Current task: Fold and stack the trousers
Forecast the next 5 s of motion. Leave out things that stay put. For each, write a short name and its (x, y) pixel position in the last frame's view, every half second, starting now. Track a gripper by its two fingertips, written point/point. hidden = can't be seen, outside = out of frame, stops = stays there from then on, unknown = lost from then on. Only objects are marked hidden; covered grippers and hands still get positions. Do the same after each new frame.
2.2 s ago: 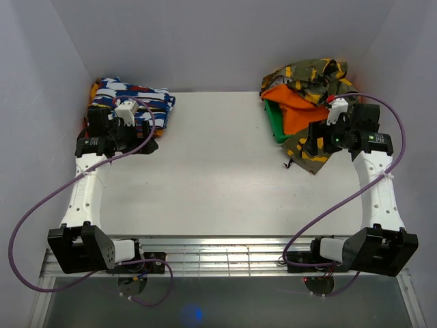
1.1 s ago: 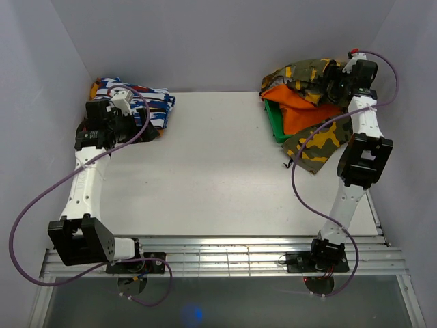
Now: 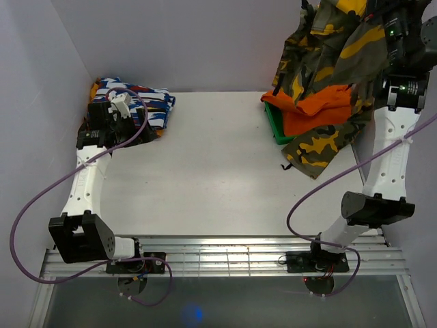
camouflage trousers: (329, 72) (278, 120) (252, 153) (239, 171) (239, 171) (239, 171) (239, 171) (239, 171) (237, 170) (237, 160) (246, 147)
green plastic bin: (315, 119) (315, 119) (315, 119) (315, 118) (314, 117) (312, 112) stops
robot's left gripper: (137, 140)/(156, 136) (135, 133)/(155, 129) (136, 134)/(156, 132) (154, 140)/(169, 140) (176, 146)/(191, 153) (192, 133)/(204, 149) (229, 174)/(233, 196) (215, 151)/(221, 172) (190, 146)/(196, 158) (182, 133)/(182, 133) (166, 96)/(166, 96)
robot's right gripper: outside (302, 7)/(302, 7) (215, 128)/(224, 124) (280, 139)/(283, 139) (287, 150)/(289, 150) (283, 129)/(289, 128) (275, 141)/(290, 136) (283, 199)/(297, 186) (282, 208)/(290, 194) (292, 174)/(292, 174) (338, 114)/(338, 114)

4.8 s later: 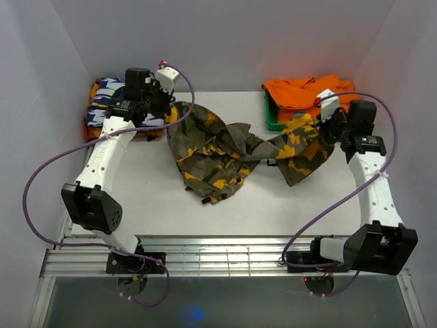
camouflage trousers: (238, 150) (255, 144) (252, 133) (269, 130) (315, 140) (304, 160) (258, 179) stops
robot's left gripper: (169, 107)/(169, 107) (160, 82)/(160, 82) (147, 62)/(147, 62) (180, 73)/(180, 73) (291, 126)/(291, 126) (246, 147)/(246, 147) (195, 152)/(196, 152) (176, 149)/(193, 152) (186, 103)/(195, 107) (212, 124)/(226, 132) (216, 139)/(218, 139)
robot's right gripper: (321, 129)/(321, 129) (351, 97)/(351, 97) (359, 68)/(359, 68) (369, 48)/(369, 48) (410, 19)/(410, 19) (277, 58)/(277, 58) (192, 129)/(205, 115) (279, 144)/(297, 132) (299, 181)/(315, 172) (303, 189)/(319, 180) (309, 190)/(325, 181)

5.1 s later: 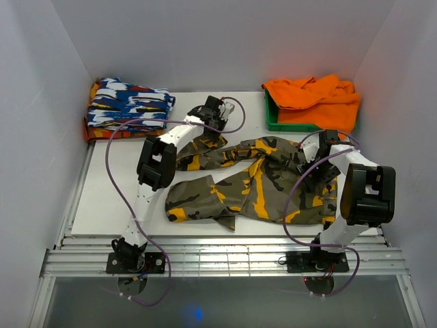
camouflage trousers: (258, 179) (265, 175) (268, 175) (268, 175) (268, 175) (266, 175) (263, 174) (259, 174) (264, 182) stops
robot's left gripper: (216, 139)/(216, 139) (138, 94)/(138, 94) (112, 159)/(125, 157) (136, 121)/(148, 120) (139, 114)/(148, 111) (146, 114)/(151, 111) (149, 113)/(149, 113) (102, 127)/(102, 127) (123, 189)/(123, 189) (107, 155)/(116, 162) (124, 158)/(131, 166)
robot's right gripper: (311, 191)/(327, 182) (327, 190)/(344, 182) (337, 191)/(354, 183) (331, 175)/(349, 167) (319, 175)/(335, 168) (319, 175)/(336, 168) (320, 176)/(336, 169) (324, 185)/(341, 177) (334, 187)/(352, 178) (331, 181)/(348, 172) (325, 179)/(341, 171)

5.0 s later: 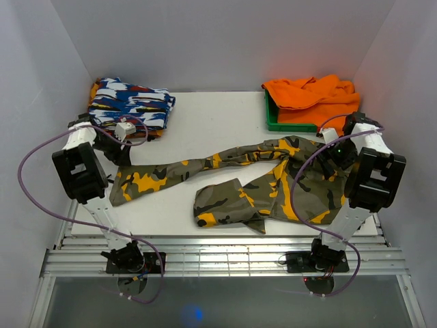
camouflage trousers: (265, 183) (265, 183) (266, 176) (265, 180) (257, 180) (256, 180) (256, 180) (255, 175) (263, 179) stops
robot's left gripper: (123, 157)/(131, 165) (125, 168)/(125, 168) (110, 120)/(110, 120) (128, 190)/(129, 191) (95, 154)/(101, 161) (107, 149)/(112, 155) (117, 157)/(117, 158) (104, 126)/(104, 126) (121, 186)/(121, 186) (110, 171)/(110, 171) (107, 161)/(107, 161)
robot's right gripper: (326, 178)/(342, 170) (323, 181)/(338, 173) (324, 184)/(340, 176) (327, 185)/(342, 176) (334, 187)/(350, 178) (334, 187)/(350, 177) (335, 188)/(350, 179) (335, 188)/(351, 178) (341, 191)/(354, 182) (310, 164)/(319, 152) (264, 162)/(269, 150)

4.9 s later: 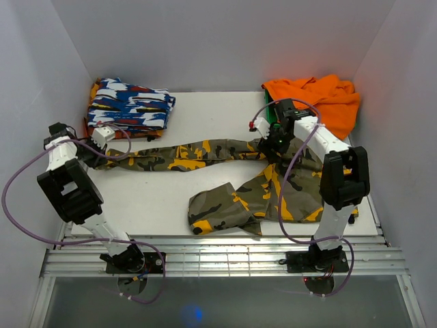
camouflage trousers: (263, 179) (262, 181) (260, 175) (266, 173) (262, 184) (259, 182) (256, 177) stops
robot's left gripper: (107, 162)/(107, 162) (105, 158)/(105, 158) (108, 124)/(108, 124) (111, 152)/(111, 152) (122, 187)/(126, 190) (126, 173)/(131, 176) (123, 152)/(131, 154) (237, 183)/(233, 195) (271, 222)/(267, 231) (270, 221)/(267, 231) (247, 216)/(247, 216)
robot's right gripper: (270, 163)/(276, 151) (266, 158)/(266, 158) (284, 138)/(284, 138) (290, 162)/(290, 162) (297, 178)/(297, 178) (290, 172)/(294, 167) (282, 154)/(294, 144) (321, 190)/(334, 186) (328, 205)/(342, 204) (329, 206)/(342, 204) (335, 208)/(348, 206)

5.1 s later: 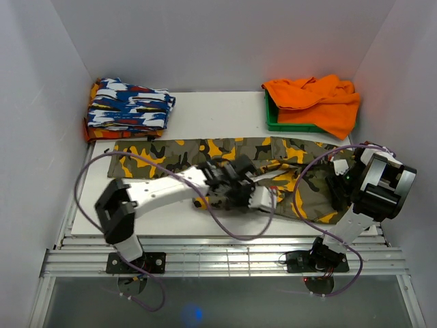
camouflage trousers: (254, 175) (247, 175) (243, 176) (243, 179) stops
robot's left gripper: (243, 209)/(243, 209) (160, 160)/(160, 160) (105, 174)/(105, 174) (108, 179)/(121, 196) (124, 170)/(134, 186) (113, 185)/(126, 185) (116, 200)/(126, 198) (138, 159)/(138, 159) (146, 201)/(146, 201) (144, 188)/(146, 213) (141, 183)/(146, 194)
robot's right gripper: (335, 209)/(349, 206) (341, 209)/(355, 205) (342, 209)/(355, 204) (343, 205)/(358, 199) (337, 186)/(353, 180) (323, 185)/(337, 178) (320, 195)/(333, 188) (321, 194)/(333, 188) (321, 194)/(334, 187) (321, 194)/(334, 187) (321, 200)/(334, 193)

